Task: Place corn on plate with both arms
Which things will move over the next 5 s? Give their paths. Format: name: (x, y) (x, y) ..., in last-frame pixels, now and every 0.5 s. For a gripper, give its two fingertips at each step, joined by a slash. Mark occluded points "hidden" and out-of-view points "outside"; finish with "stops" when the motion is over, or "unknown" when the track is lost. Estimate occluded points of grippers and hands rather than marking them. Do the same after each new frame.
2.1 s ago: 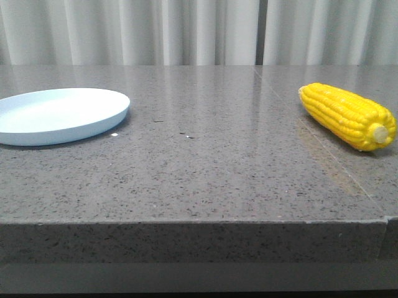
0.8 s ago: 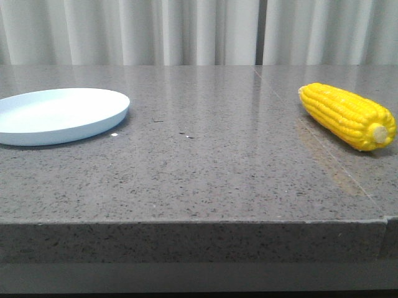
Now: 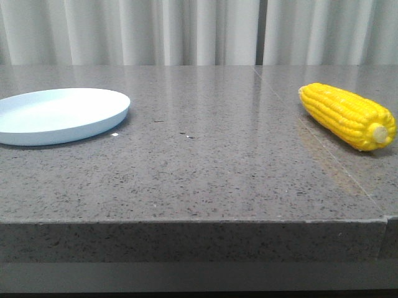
light blue plate: (55, 116) (55, 116) (55, 116) (55, 116) (55, 116) (55, 116) (59, 110) (115, 62) (167, 101) (175, 119) (176, 122)
robot's left gripper: outside outside outside outside outside outside/(5, 108) outside (50, 26)/(51, 25) (116, 80)/(117, 80) (101, 67)/(119, 65) outside

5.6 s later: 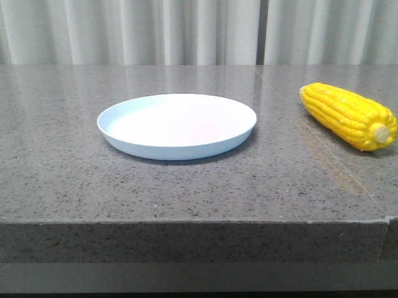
yellow corn cob: (348, 116) (348, 116) (348, 116) (348, 116) (342, 108) (288, 38) (193, 95) (195, 112) (191, 113) (189, 113) (186, 114)
robot's right gripper: outside outside outside (343, 66)/(397, 75) (322, 130)/(355, 134) (261, 51)/(290, 58) (174, 111)/(205, 112) (175, 128)/(211, 126) (175, 21)/(209, 26) (264, 5)/(264, 5) outside

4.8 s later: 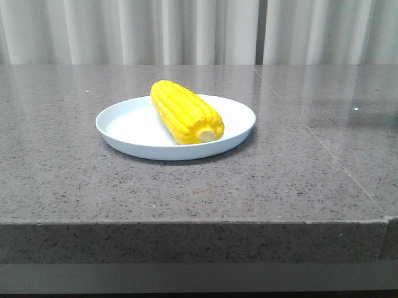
robot's right gripper: (365, 1)/(365, 1) outside outside outside outside outside outside outside outside outside outside

